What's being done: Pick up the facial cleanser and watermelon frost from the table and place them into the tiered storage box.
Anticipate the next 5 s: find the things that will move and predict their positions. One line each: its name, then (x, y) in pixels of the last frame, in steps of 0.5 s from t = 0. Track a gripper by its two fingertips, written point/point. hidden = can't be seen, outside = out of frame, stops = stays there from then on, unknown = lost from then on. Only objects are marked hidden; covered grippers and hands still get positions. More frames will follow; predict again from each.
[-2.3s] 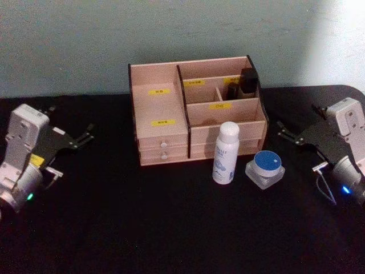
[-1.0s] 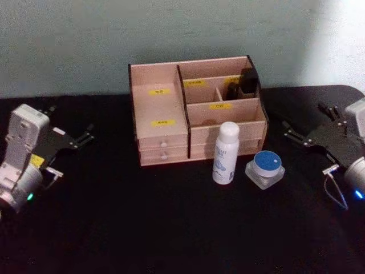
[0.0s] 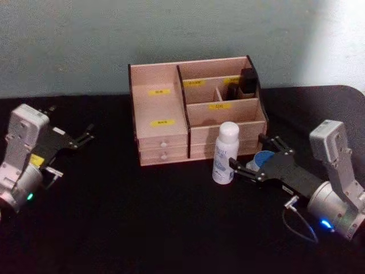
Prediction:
white spray bottle: (226, 153) (226, 153) (226, 153) (226, 153) (226, 153) (226, 153) (228, 152) (228, 152) (228, 122) (228, 94) (222, 79)
robot's right gripper: (232, 159)/(261, 136) (223, 162)/(250, 139) (218, 157)/(245, 136) (215, 154)/(242, 134) (213, 154)/(239, 134) (213, 154)/(239, 134) (217, 150)/(234, 138) (218, 149)/(234, 138) (220, 131)/(236, 120) (218, 85)/(235, 74) (212, 65)/(230, 55)

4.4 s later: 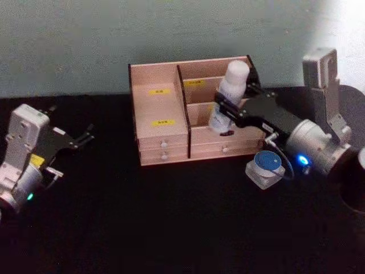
white spray bottle: (229, 98) (223, 82) (217, 66) (213, 67) (212, 70) (208, 76) (206, 81) (206, 84) stops
robot's right gripper: (219, 93)/(236, 82) (213, 67)/(231, 57) (208, 62)/(226, 53) (205, 62)/(222, 54) (203, 65)/(220, 57) (199, 74)/(216, 66) (198, 79)/(214, 71) (197, 79)/(215, 71) (193, 82)/(220, 69) (199, 72)/(228, 58) (223, 79)/(253, 62)

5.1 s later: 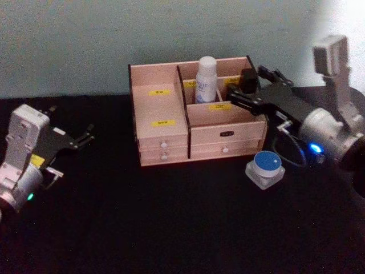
robot's right gripper: (232, 86)/(262, 69) (257, 130)/(287, 113) (261, 160)/(289, 145) (260, 166)/(288, 151) (257, 169)/(284, 154) (257, 170)/(284, 156) (256, 171)/(283, 156) (256, 171)/(283, 157) (258, 169)/(280, 158) stops

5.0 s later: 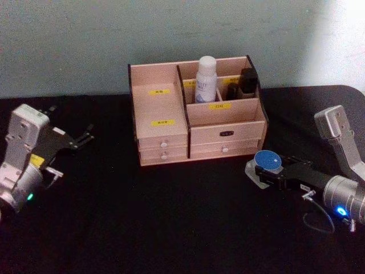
clear jar with blue lid: (265, 169) (259, 167) (243, 155) (218, 133) (196, 119) (184, 115) (171, 111) (162, 108) (159, 107) stops
robot's right gripper: (259, 169)/(279, 158) (254, 166)/(273, 154) (239, 156)/(257, 142) (213, 133)/(231, 118) (192, 120)/(210, 104) (175, 112)/(192, 96) (164, 109)/(181, 94) (158, 109)/(174, 94) (153, 107)/(170, 93) stops

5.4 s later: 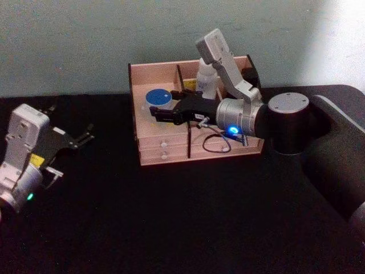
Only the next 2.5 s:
robot's right gripper: (153, 109)/(172, 94) (151, 111)/(174, 92) (159, 108)/(182, 88) (210, 135)/(234, 114) (285, 126)/(317, 113) (300, 131)/(334, 122)

